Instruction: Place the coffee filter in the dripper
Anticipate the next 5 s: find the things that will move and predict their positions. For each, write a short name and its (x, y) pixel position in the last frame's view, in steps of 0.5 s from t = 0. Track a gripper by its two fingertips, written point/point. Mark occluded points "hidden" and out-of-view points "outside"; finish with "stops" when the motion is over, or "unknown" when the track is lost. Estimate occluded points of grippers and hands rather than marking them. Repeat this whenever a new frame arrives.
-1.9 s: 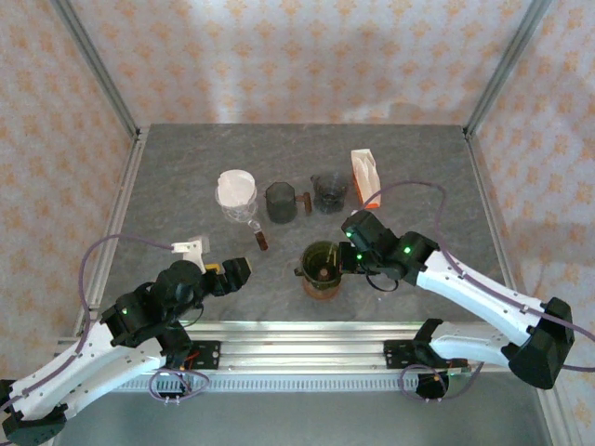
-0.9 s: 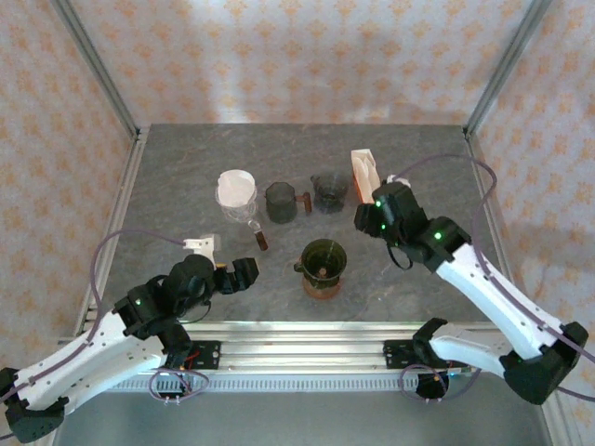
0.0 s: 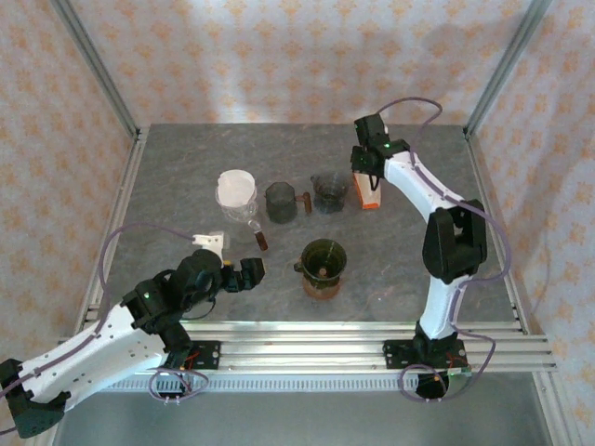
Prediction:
white paper coffee filter: (366, 177) (366, 177) (366, 177) (368, 177) (377, 175) (387, 192) (351, 242) (332, 257) (336, 264) (340, 263) (327, 260)
robot's left gripper: (231, 263)/(261, 262) (232, 261)/(262, 261) (231, 261)/(261, 260) (232, 260)/(262, 259) (232, 260)/(263, 259) (234, 258)/(264, 257) (236, 260)/(265, 259) (238, 258)/(267, 257) (244, 259)/(273, 259) (252, 258)/(281, 260) (256, 258)/(283, 260)
robot's right gripper: (363, 163)/(369, 164) (365, 162)/(370, 163) (367, 165)/(371, 166) (370, 165)/(370, 165) (378, 161)/(378, 161) (392, 175)/(392, 175) (354, 238)/(354, 238) (338, 249)/(338, 249) (338, 243)/(338, 243) (324, 245)/(324, 245) (311, 247)/(311, 247)

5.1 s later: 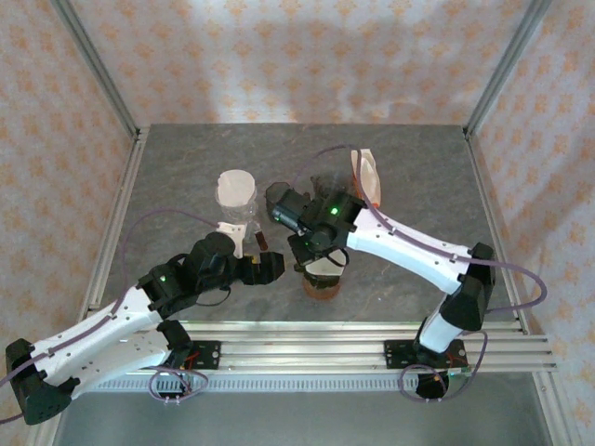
robot's left gripper: (256, 258)/(284, 259) (263, 255)/(282, 256) (289, 251)/(310, 256) (285, 255)/(306, 260) (281, 254)/(305, 259) (281, 254)/(304, 258) (274, 249)/(299, 252) (281, 249)/(305, 251) stops
robot's right gripper: (309, 250)/(309, 250) (300, 249)/(317, 243) (335, 249)/(355, 245) (344, 255)/(363, 251) (342, 252)/(364, 248) (332, 253)/(355, 247) (329, 261)/(352, 252) (326, 263)/(356, 253) (323, 250)/(354, 242) (324, 256)/(355, 246) (327, 262)/(356, 252)

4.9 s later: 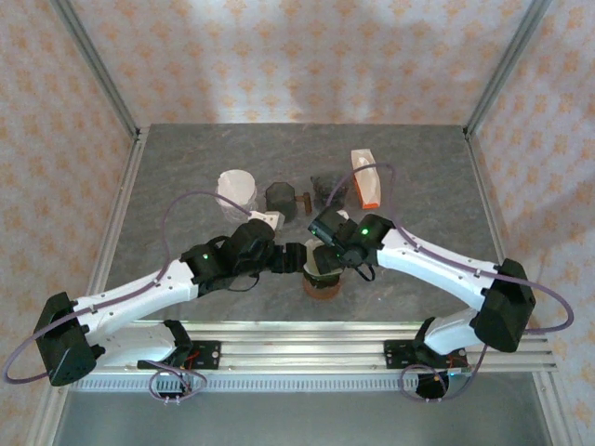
robot's left gripper: (280, 250)/(304, 252) (282, 250)/(307, 252) (284, 252)/(306, 253) (285, 254)/(304, 255) (284, 254)/(305, 255) (278, 241)/(301, 242) (260, 246)/(282, 246) (280, 216)/(298, 216) (296, 180)/(312, 181) (283, 186)/(296, 188) (287, 191)/(290, 191)
robot's right gripper: (326, 260)/(356, 250) (326, 263)/(355, 253) (325, 263)/(354, 253) (325, 260)/(355, 250) (336, 247)/(368, 240) (344, 242)/(376, 238) (359, 221)/(381, 224) (364, 239)/(382, 243) (368, 243)/(388, 247) (369, 248)/(389, 252) (369, 248)/(389, 252)

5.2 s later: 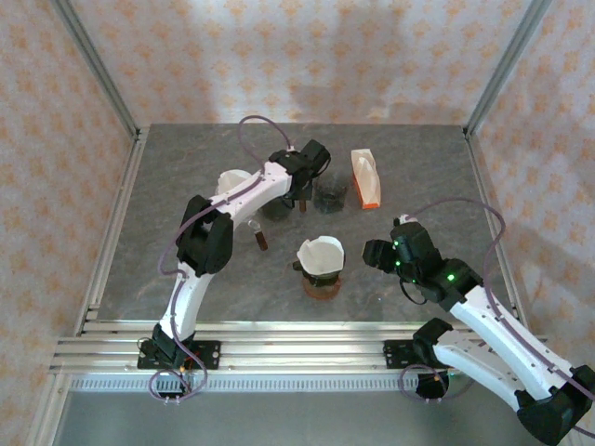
gray glass server with wooden handle: (279, 200) (284, 186) (287, 181) (263, 218) (248, 271) (252, 282) stops
robot's left gripper: (289, 190)/(289, 190) (293, 180)/(293, 180) (306, 166)/(306, 166) (267, 212)/(267, 212) (255, 266)/(255, 266) (261, 274)/(261, 274) (256, 274)/(264, 275) (244, 253)/(269, 255) (240, 249)/(265, 250) (235, 249)/(260, 249) (231, 252)/(256, 252)
robot's right gripper: (369, 248)/(389, 252) (372, 253)/(392, 257) (375, 256)/(395, 260) (375, 262)/(395, 267) (375, 266)/(395, 272) (375, 266)/(395, 272) (374, 267)/(393, 273) (357, 287)/(371, 293) (339, 302)/(347, 306) (331, 295)/(338, 300) (323, 292)/(329, 295)

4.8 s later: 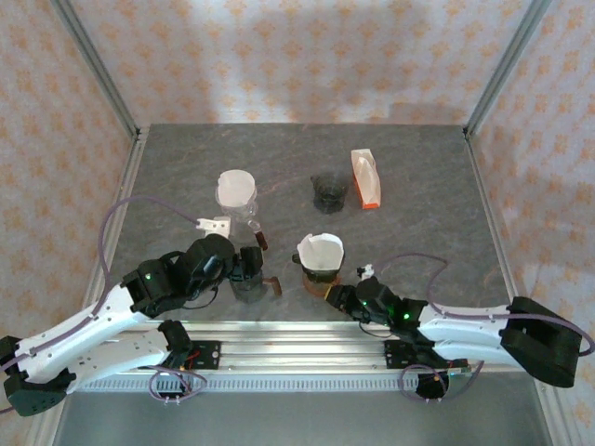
white paper coffee filter: (321, 253) (317, 241) (314, 230) (308, 217) (296, 202) (288, 191) stops
dark green dripper: (320, 261) (316, 249) (313, 239) (308, 226) (297, 211) (289, 199) stops
amber glass carafe: (321, 281) (317, 269) (315, 260) (310, 248) (300, 234) (292, 223) stops
gray glass server with wooden handle: (252, 282) (252, 282) (252, 282) (252, 282) (252, 282) (252, 282) (252, 282) (256, 283) (274, 288) (302, 295) (306, 295)
robot's left gripper: (232, 251)/(258, 251) (228, 253)/(253, 254) (222, 261)/(247, 261) (210, 269)/(234, 266) (208, 276)/(231, 273) (209, 279)/(233, 276) (219, 279)/(239, 275) (228, 280)/(243, 278) (257, 282)/(267, 282) (290, 273)/(300, 274) (288, 266)/(305, 268)
robot's right gripper: (327, 294)/(333, 298) (318, 286)/(324, 289) (315, 272)/(321, 275) (304, 263)/(310, 265) (293, 247)/(299, 250) (284, 235)/(289, 237) (287, 244)/(300, 249) (305, 242)/(320, 246) (351, 237)/(369, 243) (354, 244)/(373, 250) (351, 254)/(371, 260)

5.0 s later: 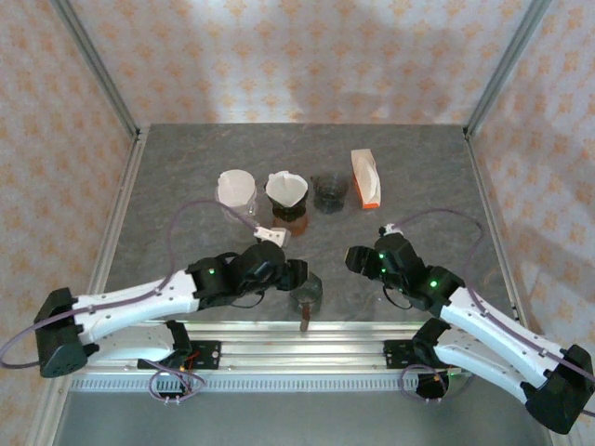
smoky transparent dripper: (329, 191) (329, 191) (329, 191) (329, 191) (329, 191) (329, 191) (329, 191) (338, 203) (350, 216) (336, 240) (311, 266)
robot's left gripper: (288, 265)/(305, 268) (290, 308)/(311, 321) (297, 307)/(308, 314) (301, 301)/(314, 309) (290, 278)/(316, 291) (252, 278)/(284, 288) (244, 279)/(275, 288) (241, 278)/(271, 285) (240, 278)/(270, 285) (234, 276)/(265, 282) (227, 274)/(258, 279)
robot's right gripper: (351, 254)/(371, 259) (352, 259)/(373, 264) (355, 260)/(376, 265) (356, 261)/(377, 267) (348, 241)/(368, 249) (339, 196)/(354, 208) (337, 187)/(348, 197) (343, 196)/(344, 196) (360, 217)/(360, 217) (357, 243)/(357, 243) (330, 259)/(330, 259)

